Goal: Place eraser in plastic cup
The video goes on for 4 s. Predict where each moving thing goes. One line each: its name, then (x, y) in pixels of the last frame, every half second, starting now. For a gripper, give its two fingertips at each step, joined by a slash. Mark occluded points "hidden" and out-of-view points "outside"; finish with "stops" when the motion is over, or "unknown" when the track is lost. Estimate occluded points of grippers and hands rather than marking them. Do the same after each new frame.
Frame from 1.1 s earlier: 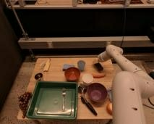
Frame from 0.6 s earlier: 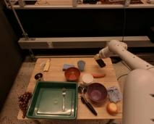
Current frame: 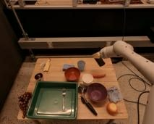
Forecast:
black eraser: (99, 61) (93, 61) (88, 58) (87, 59) (88, 61) (86, 61) (85, 62) (84, 63) (83, 63)
robot's right gripper: (95, 56)/(94, 56) (88, 56)/(87, 56) (83, 52)/(83, 53) (82, 55)/(81, 56) (82, 57)/(82, 57) (81, 58)/(80, 58) (78, 59)/(77, 59) (79, 58)/(75, 62) (81, 56)/(75, 63)

